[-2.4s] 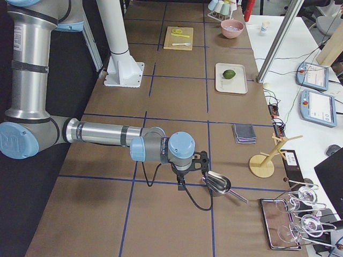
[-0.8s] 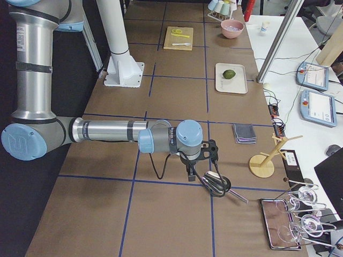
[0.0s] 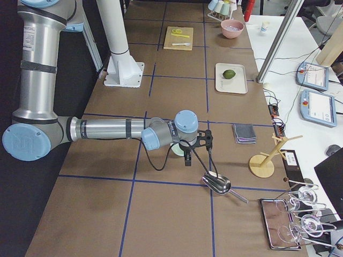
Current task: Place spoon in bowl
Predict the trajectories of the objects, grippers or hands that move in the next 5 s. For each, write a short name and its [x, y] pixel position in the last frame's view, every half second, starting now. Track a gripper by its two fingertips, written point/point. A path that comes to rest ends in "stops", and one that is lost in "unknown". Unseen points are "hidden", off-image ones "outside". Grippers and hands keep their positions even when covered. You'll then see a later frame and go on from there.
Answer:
light green bowl: [181, 148] [181, 148] [183, 142] [187, 124] [192, 106] [189, 85] [185, 66] [182, 68] [181, 70] stops
robot's right gripper: [187, 144]/[187, 161] [184, 147]/[183, 162] [182, 150]/[181, 163] [181, 153]/[181, 155] [187, 122]/[187, 123] [191, 84]/[191, 85] [181, 72]/[181, 72] [179, 75]/[179, 75] [179, 76]/[179, 77] [180, 72]/[179, 77] [187, 67]/[184, 76]

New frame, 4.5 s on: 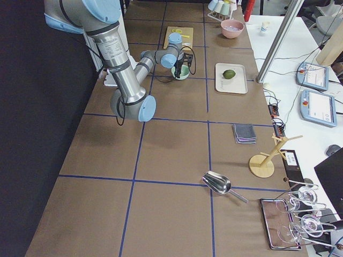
robot's left gripper: outside outside [184, 6]/[183, 10] [182, 24]/[182, 30] [182, 37]/[182, 42] [182, 40]/[182, 46] [182, 41]/[182, 46] [182, 42]/[182, 46] [182, 43]/[182, 46] [180, 43]/[180, 44] [178, 39]/[178, 40]
robot's right gripper: [180, 72]/[179, 77] [187, 67]/[184, 76] [194, 76]/[194, 85] [201, 89]/[204, 100] [202, 103]/[208, 115] [201, 107]/[207, 120] [201, 107]/[207, 120] [202, 108]/[207, 121] stops

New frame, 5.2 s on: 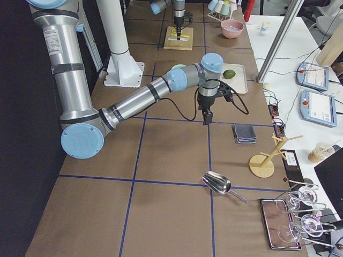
white spoon: [179, 39] [178, 50] [176, 61] [175, 67] [175, 69] stops
robot's left gripper: [179, 40]/[179, 41] [179, 54]/[179, 55] [177, 66]/[177, 67] [176, 67]/[176, 68] [177, 59]/[179, 65] [185, 38]/[186, 44] [193, 21]/[193, 27] [200, 2]/[198, 7] outside outside outside
robot's right gripper: [199, 113]/[204, 127] [196, 129]/[201, 145] [196, 134]/[201, 151] [196, 134]/[201, 151] [195, 135]/[200, 153] [189, 154]/[193, 172] [191, 169]/[195, 188] [192, 168]/[196, 187] [191, 161]/[193, 180] [188, 164]/[189, 183] [187, 165]/[188, 185]

